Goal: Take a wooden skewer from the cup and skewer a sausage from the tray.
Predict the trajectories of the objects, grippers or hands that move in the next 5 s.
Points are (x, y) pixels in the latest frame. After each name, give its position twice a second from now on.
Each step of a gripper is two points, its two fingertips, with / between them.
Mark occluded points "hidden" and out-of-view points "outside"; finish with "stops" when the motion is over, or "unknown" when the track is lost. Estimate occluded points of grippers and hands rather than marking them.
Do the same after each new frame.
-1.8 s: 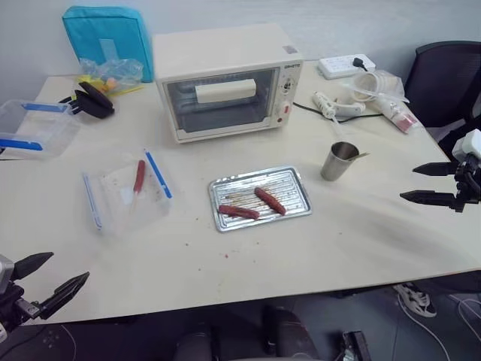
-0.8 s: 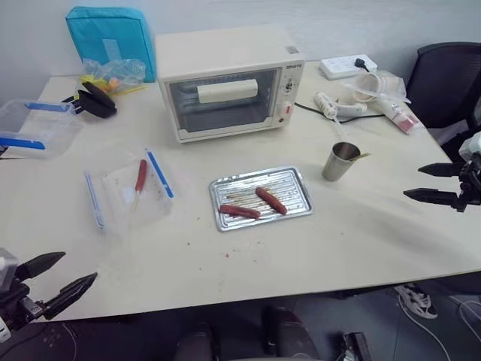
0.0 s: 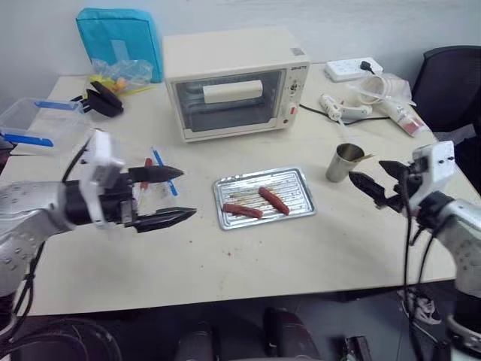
wooden skewer: (352, 164) (354, 164) (355, 163) (357, 162) (357, 161) (356, 161) (352, 157) (334, 144) (316, 130) (258, 145) (242, 148)
left gripper: (184, 172)/(197, 210) (195, 167)/(208, 202) (199, 163)/(212, 199) (204, 159)/(216, 196) (204, 155)/(218, 193) (205, 152)/(219, 189) (207, 150)/(221, 188) (215, 149)/(228, 190) (223, 148)/(234, 192) (221, 140)/(243, 183) (218, 138)/(241, 175)
right gripper: (378, 162)/(349, 173) (371, 159)/(347, 165) (372, 159)/(349, 165) (374, 158)/(351, 164) (369, 154)/(351, 159) (361, 151)/(352, 154) (353, 143)/(350, 145) (342, 119)/(340, 122) (331, 96)/(330, 99) (276, 113)/(274, 116) (262, 115)/(261, 118)

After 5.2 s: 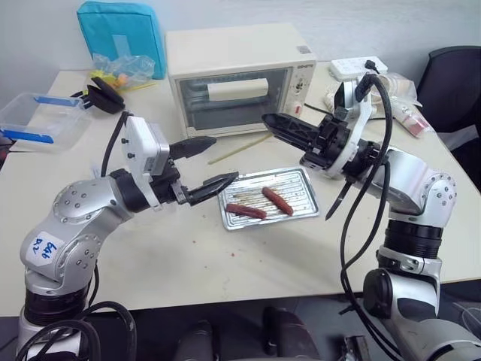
wooden skewer: (243, 148) (246, 159) (246, 156) (246, 155) (218, 149) (183, 144) (190, 158) (201, 159) (205, 156) (207, 154) (211, 174)
red sausage: (277, 201) (277, 201) (277, 201) (277, 201) (277, 201) (278, 202) (279, 202) (278, 202) (277, 201) (277, 201) (283, 190)
left gripper: (217, 139)/(239, 174) (225, 156)/(235, 180) (233, 159)/(238, 169) (234, 159)/(238, 165) (203, 157)/(208, 163) (163, 155)/(168, 161) (171, 169)/(176, 175) (182, 170)/(186, 175) (187, 166)/(191, 171) (188, 164)/(192, 170) (189, 182)/(193, 188)
right gripper: (263, 115)/(262, 118) (264, 126)/(262, 129) (262, 124)/(260, 127) (262, 121)/(259, 125) (272, 134)/(265, 147) (285, 158)/(272, 175) (286, 172)/(271, 193) (286, 187)/(272, 205) (284, 196)/(275, 209) (286, 201)/(279, 210) (293, 186)/(288, 195)

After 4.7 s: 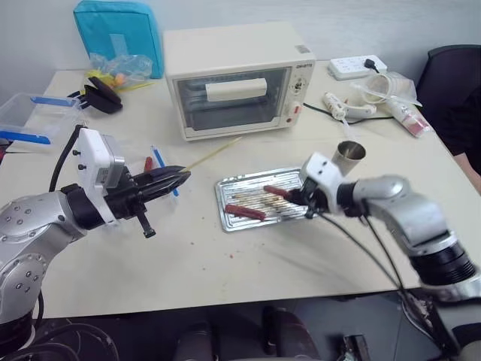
wooden skewer: (206, 157) (215, 185) (221, 201) (221, 200) (222, 200) (222, 199) (225, 195) (225, 200) (221, 214) (224, 210) (227, 206)
red sausage: (280, 193) (285, 187) (286, 184) (283, 186) (282, 187) (280, 189) (277, 190) (273, 194) (270, 200) stops
left gripper: (187, 167)/(191, 173) (191, 192)/(194, 198) (194, 206)/(197, 213) (195, 204)/(199, 211) (196, 203)/(199, 210) (197, 202)/(200, 209) (199, 198)/(202, 204) (200, 201)/(202, 208) (195, 216)/(198, 223) (199, 211)/(201, 219) (202, 207)/(205, 214)
right gripper: (290, 191)/(286, 199) (295, 182)/(290, 192) (297, 177)/(292, 190) (294, 179)/(290, 192) (293, 180)/(289, 193) (291, 181)/(286, 194) (288, 183)/(284, 197) (284, 187)/(280, 201) (279, 191)/(277, 206) (276, 190)/(277, 211) (274, 189)/(278, 216)

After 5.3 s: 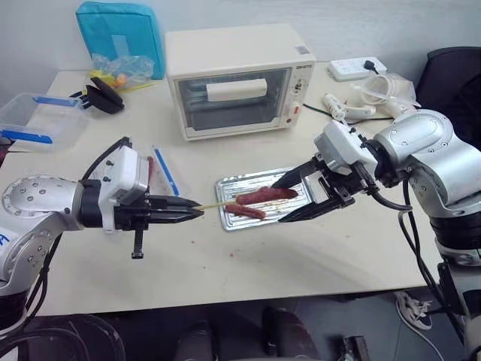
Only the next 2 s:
wooden skewer: (226, 203) (205, 190) (125, 173) (126, 193) (132, 193)
red sausage: (267, 196) (237, 173) (134, 149) (130, 177) (135, 174)
left gripper: (201, 205)/(204, 212) (184, 199)/(188, 205) (116, 188)/(124, 188) (102, 195)/(123, 193) (80, 183)/(126, 181)
right gripper: (271, 187)/(277, 221) (271, 161)/(277, 187) (272, 134)/(273, 161) (269, 137)/(268, 163) (274, 139)/(273, 163)

